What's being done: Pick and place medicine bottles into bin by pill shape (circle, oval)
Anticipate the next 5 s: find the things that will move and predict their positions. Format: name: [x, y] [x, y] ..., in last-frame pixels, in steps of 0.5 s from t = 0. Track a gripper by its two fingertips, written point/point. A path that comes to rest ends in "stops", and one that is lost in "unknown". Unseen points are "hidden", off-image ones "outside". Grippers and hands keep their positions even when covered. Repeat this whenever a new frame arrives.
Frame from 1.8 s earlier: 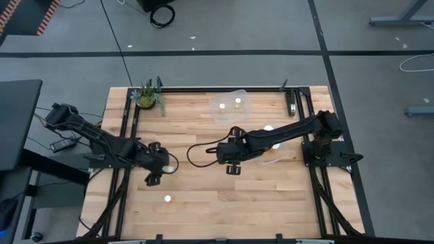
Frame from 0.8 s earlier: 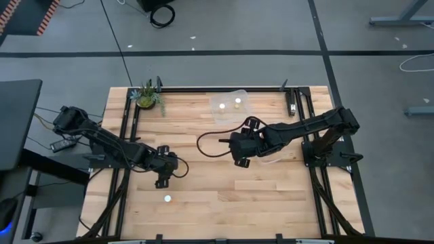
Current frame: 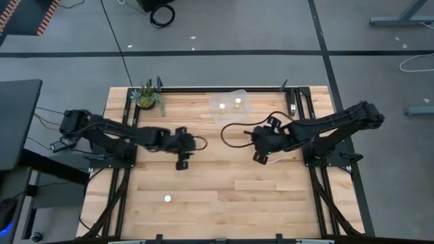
robot's left gripper: [193, 149]/[194, 154] [217, 132]/[217, 137] [232, 113]/[232, 119] [228, 101]/[229, 106] [233, 105]/[234, 109] [234, 105]/[235, 110] [231, 106]/[232, 111] [230, 107]/[231, 112] [230, 105]/[231, 113] [232, 102]/[232, 111] [218, 131]/[217, 140]
robot's right gripper: [253, 143]/[256, 136] [256, 143]/[259, 135] [262, 139]/[264, 131] [266, 135]/[268, 127] stops

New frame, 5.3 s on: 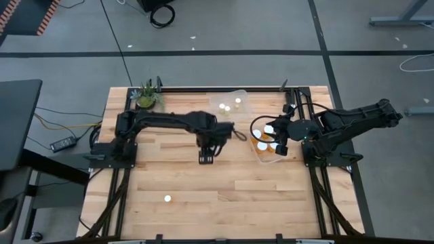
robot's left gripper: [206, 146]/[207, 155] [200, 169]/[199, 176] [182, 180]/[182, 185] [159, 190]/[159, 193] [158, 196]/[161, 204] [162, 193]/[165, 203] [159, 194]/[165, 206] [165, 193]/[169, 204] [171, 192]/[173, 197] [186, 178]/[187, 183] [194, 154]/[196, 159]

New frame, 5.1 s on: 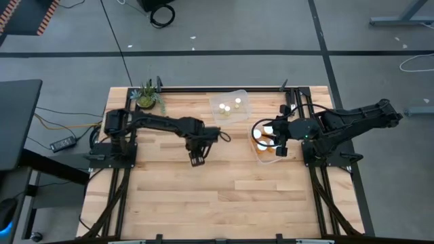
robot's left gripper: [195, 152]/[195, 156] [195, 147]/[196, 151] [196, 146]/[197, 150] [197, 144]/[196, 152] [197, 141]/[195, 152] [191, 139]/[189, 151] [176, 145]/[175, 153] [184, 148]/[184, 152] [192, 149]/[193, 152] [197, 144]/[197, 146] [197, 144]/[197, 146]

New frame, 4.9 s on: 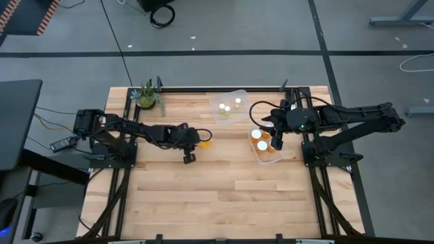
small orange pill bottle with white cap: [205, 144] [210, 141] [212, 140] [213, 140] [219, 137] [229, 129] [230, 119] [228, 114] [230, 117] stops
robot's left gripper: [196, 144]/[197, 146] [200, 142]/[202, 148] [206, 139]/[209, 150] [207, 141]/[208, 146] [212, 137]/[213, 142] [226, 131]/[227, 136] [227, 117]/[229, 123] [226, 114]/[228, 120] [228, 116]/[229, 121] stops
robot's right gripper: [259, 129]/[262, 121] [260, 130]/[262, 121] [259, 129]/[262, 121] [259, 129]/[261, 121] [245, 141]/[246, 132] [242, 139]/[243, 130] [242, 125]/[244, 112] [237, 117]/[240, 105] [234, 122]/[236, 110] [231, 124]/[232, 113] [231, 123]/[231, 115]

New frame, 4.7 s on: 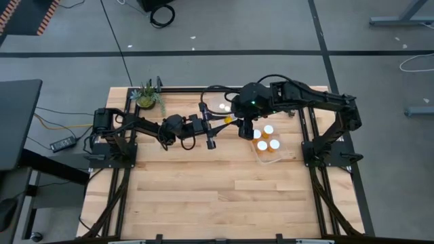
small orange pill bottle with white cap: [230, 119] [229, 119] [229, 119] [231, 117] [231, 109] [231, 100] [231, 92] [234, 100] [236, 102] hidden hidden
robot's left gripper: [228, 117]/[229, 123] [228, 117]/[230, 123] [229, 117]/[230, 124] [228, 130]/[229, 138] [216, 126]/[217, 133] [199, 123]/[200, 129] [185, 121]/[186, 125] [174, 124]/[175, 126] [176, 141]/[176, 142] [176, 139]/[176, 139] [173, 137]/[173, 138]
robot's right gripper: [231, 124]/[232, 114] [230, 123]/[230, 116] [229, 123]/[230, 116] [232, 122]/[232, 116] [231, 112]/[232, 107] [230, 109]/[232, 104] [230, 96]/[232, 91] [234, 102]/[236, 97] [236, 109]/[239, 105] [237, 93]/[240, 89] [230, 110]/[232, 106]

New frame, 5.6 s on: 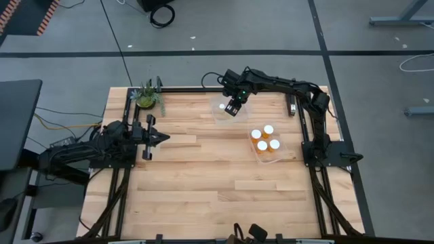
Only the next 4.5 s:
robot's right gripper: [233, 107]/[236, 103] [235, 113]/[238, 109] [233, 115]/[236, 111] [235, 116]/[237, 112] [234, 117]/[238, 112] [235, 114]/[239, 107] [237, 108]/[242, 100] [241, 115]/[244, 106] [254, 120]/[254, 111] [270, 117]/[269, 107]

